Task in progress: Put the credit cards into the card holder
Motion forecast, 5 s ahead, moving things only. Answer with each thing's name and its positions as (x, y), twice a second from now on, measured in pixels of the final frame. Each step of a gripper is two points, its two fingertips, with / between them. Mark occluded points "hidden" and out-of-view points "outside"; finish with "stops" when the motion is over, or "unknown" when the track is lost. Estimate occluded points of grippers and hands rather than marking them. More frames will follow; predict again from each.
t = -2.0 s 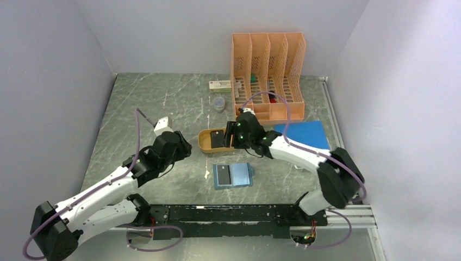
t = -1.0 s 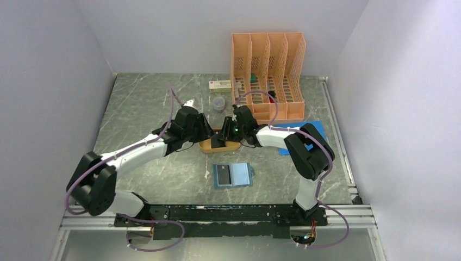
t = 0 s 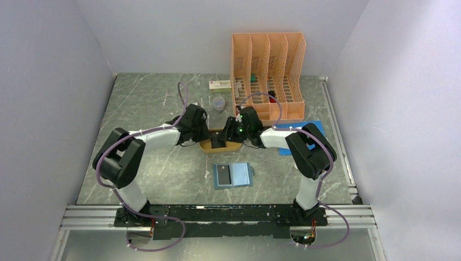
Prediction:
black credit card: (218, 140) (219, 140) (219, 140) (220, 140) (222, 138) (225, 136) (231, 135) (240, 140) (242, 145) (242, 149) (241, 152)
robot's left gripper: (207, 138)/(211, 137) (210, 140)/(210, 140) (210, 140)/(211, 140) (210, 140)/(211, 140) (210, 139)/(211, 139) (210, 138)/(210, 138) (204, 127)/(211, 126) (205, 159)/(214, 159) (200, 156)/(209, 155) (201, 151)/(210, 150) (209, 144)/(215, 147)
robot's right gripper: (219, 137)/(225, 139) (219, 139)/(225, 140) (222, 138)/(224, 139) (224, 138)/(226, 139) (225, 137)/(225, 137) (227, 138)/(227, 138) (234, 133)/(234, 133) (247, 152)/(247, 152) (248, 145)/(248, 145) (242, 148)/(242, 148) (239, 150)/(239, 150)

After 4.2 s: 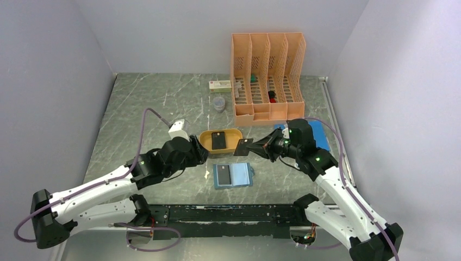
black credit card: (243, 147) (242, 150) (240, 153) (239, 156) (238, 158) stops
robot's left gripper: (200, 153)/(209, 152) (204, 153)/(213, 152) (212, 142)/(216, 148) (220, 145)/(222, 152) (221, 144)/(223, 151) (223, 144)/(224, 151) (223, 145)/(224, 151) (224, 144)/(225, 150) (231, 143)/(230, 148) (232, 144)/(231, 152) (233, 146)/(233, 147)
robot's right gripper: (248, 147)/(248, 147) (240, 148)/(240, 148) (240, 152)/(240, 152) (243, 155)/(243, 155) (242, 155)/(242, 155) (242, 156)/(242, 156) stops

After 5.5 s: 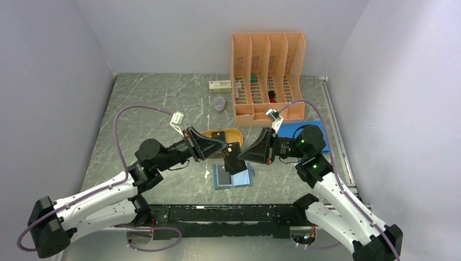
black credit card: (234, 159) (233, 157) (234, 162) (235, 166) (233, 164) (232, 163) (230, 161) (226, 154) (221, 146) (215, 134) (212, 123)
robot's left gripper: (226, 142)/(226, 142) (226, 136)/(226, 136) (215, 117)/(215, 117) (219, 127)/(219, 131) (224, 144)/(223, 147) (223, 141)/(223, 144) (223, 141)/(222, 144) (224, 144)/(224, 145) (220, 128)/(220, 128) (216, 120)/(216, 120) (216, 112)/(216, 112)
robot's right gripper: (238, 156)/(238, 156) (237, 154)/(237, 154) (238, 161)/(238, 161) (239, 163)/(239, 163) (237, 161)/(237, 161) (236, 160)/(236, 160) (235, 159)/(235, 159) (233, 157)/(233, 157) (224, 143)/(224, 143) (218, 136)/(218, 136) (217, 128)/(217, 128)

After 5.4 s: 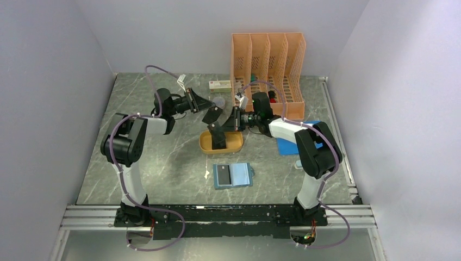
black credit card: (212, 115) (206, 110) (203, 115) (211, 134) (216, 144) (215, 144) (215, 146) (223, 141) (234, 153) (244, 169) (251, 181)
robot's left gripper: (216, 106)/(216, 106) (212, 105)/(212, 105) (200, 99)/(200, 99) (219, 131)/(219, 131) (214, 128)/(214, 128) (213, 129)/(213, 129) (211, 132)/(211, 132) (211, 136)/(216, 135) (228, 176)/(239, 180) (234, 173)/(243, 176) (232, 173)/(240, 175)
robot's right gripper: (219, 130)/(220, 130) (223, 130)/(224, 131) (224, 129)/(228, 130) (224, 141)/(227, 140) (225, 143)/(227, 143) (219, 147)/(219, 147) (219, 146)/(219, 146) (226, 141)/(226, 141) (252, 172)/(252, 172) (255, 176)/(255, 176) (254, 181)/(254, 181)

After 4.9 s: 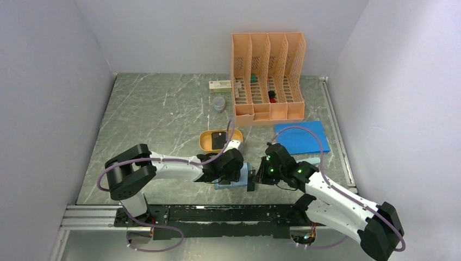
black credit card: (251, 180) (251, 182) (249, 183) (244, 183) (239, 181) (237, 179) (234, 176) (233, 176) stops
robot's left gripper: (232, 173)/(240, 176) (235, 172)/(235, 173) (234, 172)/(234, 172) (232, 172)/(235, 173) (225, 169)/(233, 171) (221, 168)/(228, 170) (218, 170)/(220, 170) stops
robot's right gripper: (254, 180)/(254, 180) (254, 181)/(254, 181) (253, 184)/(253, 184) (246, 181)/(246, 181) (242, 180)/(242, 180) (236, 178)/(236, 178) stops

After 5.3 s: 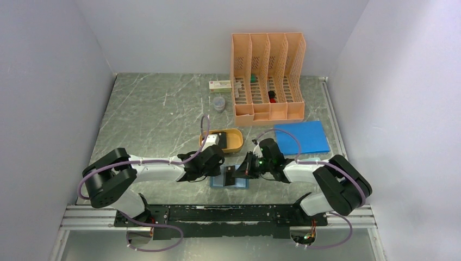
black credit card: (230, 176) (228, 177) (228, 177) (225, 177) (223, 178) (220, 179) stops
robot's left gripper: (217, 169)/(219, 169) (216, 170)/(218, 170) (216, 170)/(218, 170) (212, 171)/(216, 171) (200, 174)/(203, 174) (202, 176)/(203, 176) (204, 179)/(204, 179) (204, 180)/(205, 180) (204, 179)/(204, 179) (195, 158)/(198, 157) (211, 132)/(213, 131)
robot's right gripper: (233, 175)/(233, 175) (232, 177)/(232, 177) (231, 176)/(231, 176) (227, 178)/(227, 178) (227, 177)/(227, 177) (224, 178)/(224, 178) (219, 179)/(219, 179) (218, 176)/(223, 179) (216, 175)/(224, 177) (226, 143)/(237, 145) (222, 136)/(231, 139)

